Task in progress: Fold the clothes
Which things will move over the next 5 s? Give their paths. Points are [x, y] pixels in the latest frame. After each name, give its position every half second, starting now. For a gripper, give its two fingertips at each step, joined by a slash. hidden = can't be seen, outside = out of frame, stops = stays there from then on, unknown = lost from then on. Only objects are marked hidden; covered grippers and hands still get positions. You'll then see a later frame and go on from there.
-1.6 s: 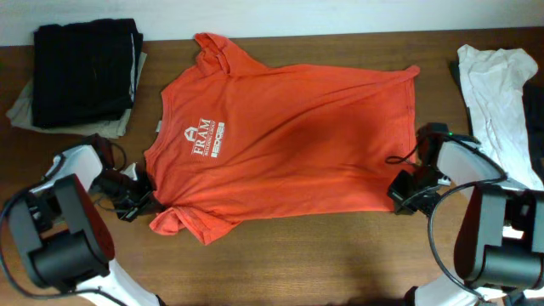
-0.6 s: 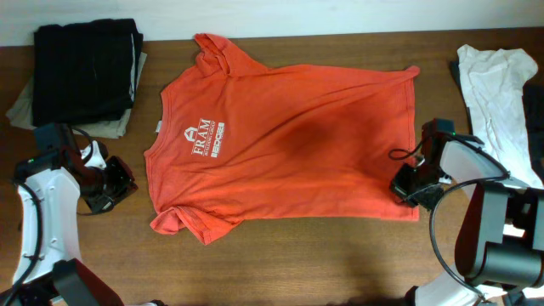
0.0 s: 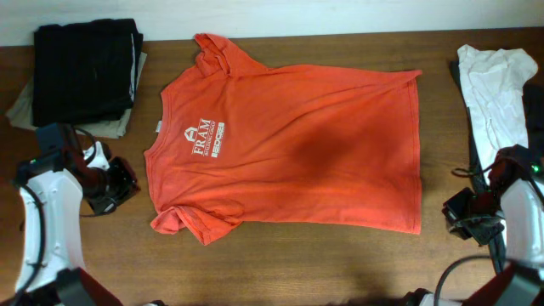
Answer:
orange T-shirt: [285, 145] [285, 145] [285, 145] [285, 145] [285, 145] [285, 145] [287, 142] [292, 136] [295, 130] [293, 125] [293, 123]
robot's left gripper: [139, 190]/[139, 190] [179, 233]/[213, 210] [177, 233]/[207, 209] [189, 229]/[208, 212] [198, 228]/[198, 228] [196, 218]/[196, 218] [196, 218]/[196, 218] [194, 215]/[194, 215] [193, 154]/[193, 154] [190, 133]/[190, 133] [190, 136]/[192, 135]
robot's right gripper: [449, 230]/[450, 231] [419, 194]/[447, 227] [419, 193]/[447, 225] [419, 193]/[448, 225] [419, 193]/[448, 225] [414, 213]/[438, 248] [403, 219]/[420, 238] [414, 230]/[414, 230] [421, 195]/[421, 196] [413, 165]/[415, 167] [414, 142]/[418, 147]

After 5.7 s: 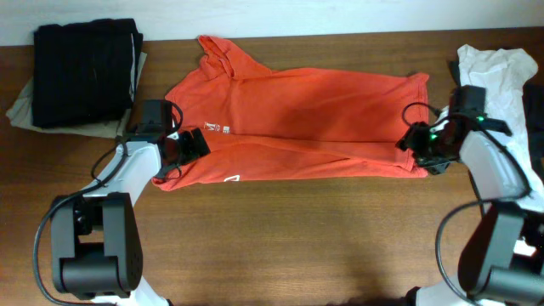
robot's left gripper: [171, 163]/[204, 146] [159, 174]/[193, 158] [150, 177]/[184, 160] [150, 177]/[185, 161] [150, 176]/[185, 160] [202, 155]/[202, 155] [200, 155]/[200, 155] [189, 156]/[192, 155] stops
robot's right gripper: [397, 144]/[416, 159] [400, 159]/[420, 171] [402, 158]/[417, 165] [406, 151]/[406, 151] [402, 109]/[432, 123] [386, 148]/[386, 148] [389, 143]/[389, 143] [375, 164]/[377, 165] [378, 144]/[383, 145] [392, 119]/[403, 122] [381, 149]/[381, 150]

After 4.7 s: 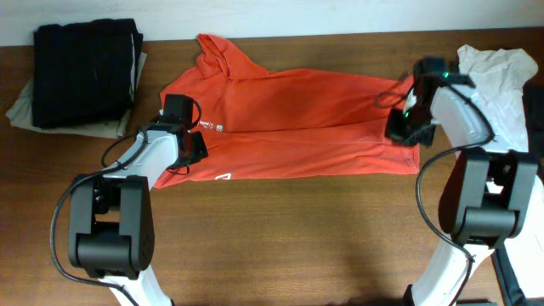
orange T-shirt: [282, 122] [282, 122] [282, 122] [281, 122] [281, 126] [282, 137] [291, 149] [303, 156] stops
robot's left gripper: [187, 157]/[191, 155] [187, 157]/[190, 155] [187, 157]/[191, 155] [180, 158]/[187, 156] [188, 160]/[188, 160] [179, 209]/[179, 209] [183, 178]/[184, 177] [205, 181]/[205, 181] [171, 161]/[171, 161] [208, 160]/[228, 155] [210, 167]/[228, 160]
robot's right gripper: [392, 143]/[393, 143] [383, 145]/[384, 145] [401, 127]/[404, 128] [404, 131]/[415, 136] [387, 168]/[388, 168] [396, 202]/[396, 202] [429, 207]/[430, 207] [406, 188]/[444, 208] [404, 188]/[442, 207] stops

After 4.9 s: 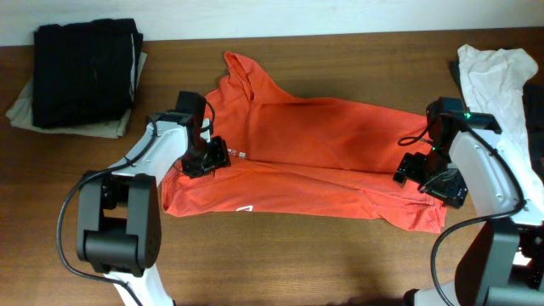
orange T-shirt: [303, 156] [303, 156] [303, 156] [303, 156] [303, 156] [303, 156] [305, 155] [306, 155] [292, 159] [280, 167] [280, 167]
robot's left gripper: [209, 171]/[229, 164] [219, 157]/[222, 155] [218, 125]/[222, 124] [206, 163]/[226, 157] [214, 165]/[227, 162] [223, 150]/[224, 150] [199, 131]/[233, 124] [224, 160]/[224, 160] [192, 179]/[192, 179] [186, 217]/[187, 216] [181, 99]/[213, 88]
robot's right gripper: [403, 186]/[442, 204] [403, 187]/[442, 204] [403, 189]/[443, 207] [403, 187]/[442, 205] [401, 188]/[441, 206] [401, 188]/[441, 206] [401, 187]/[441, 206] [398, 189]/[398, 189] [388, 189]/[401, 195] [382, 182]/[406, 193] [374, 182]/[406, 198]

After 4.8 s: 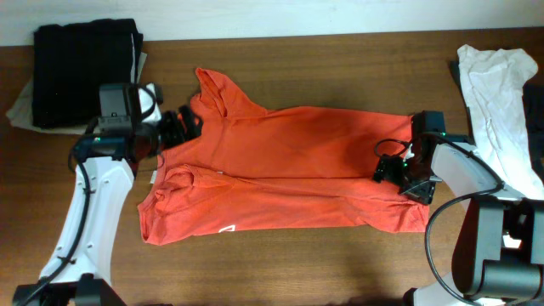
orange T-shirt: [280, 167] [280, 167] [280, 167] [280, 167] [280, 167] [282, 167] [282, 167] [282, 174] [281, 181] [279, 187] [277, 190]
robot's left gripper: [166, 135]/[200, 119] [211, 110]/[237, 98] [215, 106]/[240, 94] [217, 108]/[242, 97] [226, 99]/[226, 99] [220, 99]/[220, 99] [220, 103]/[220, 103] [215, 99]/[215, 99] [194, 127]/[194, 127] [182, 170]/[182, 170] [175, 190]/[175, 190]
robot's right gripper: [376, 181]/[407, 196] [371, 182]/[402, 198] [371, 185]/[403, 201] [371, 187]/[403, 204] [388, 145]/[422, 165] [408, 104]/[441, 117] [418, 118]/[427, 121] [424, 123]/[424, 123] [428, 128]/[428, 128] [438, 152]/[438, 152] [429, 183]/[430, 183]

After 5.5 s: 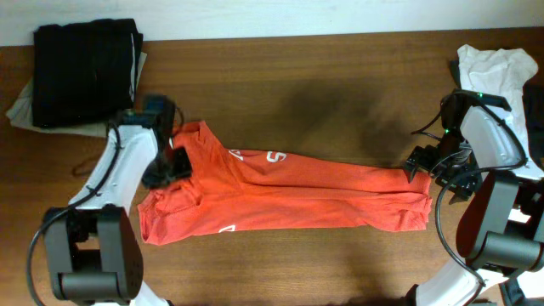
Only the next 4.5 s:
orange T-shirt: [274, 193] [274, 193] [255, 190] [266, 188] [286, 187] [291, 186] [277, 186] [273, 185] stops
robot's left gripper: [166, 189]/[183, 183] [206, 174]/[206, 174] [168, 179]/[168, 179] [120, 178]/[152, 155] stops
robot's right gripper: [411, 182]/[450, 202] [409, 196]/[409, 196] [396, 183]/[403, 186] [398, 164]/[430, 182] [374, 186]/[374, 186] [396, 147]/[396, 148] [315, 157]/[317, 157] [301, 166]/[328, 167] [290, 192]/[313, 186] [312, 201]/[312, 201]

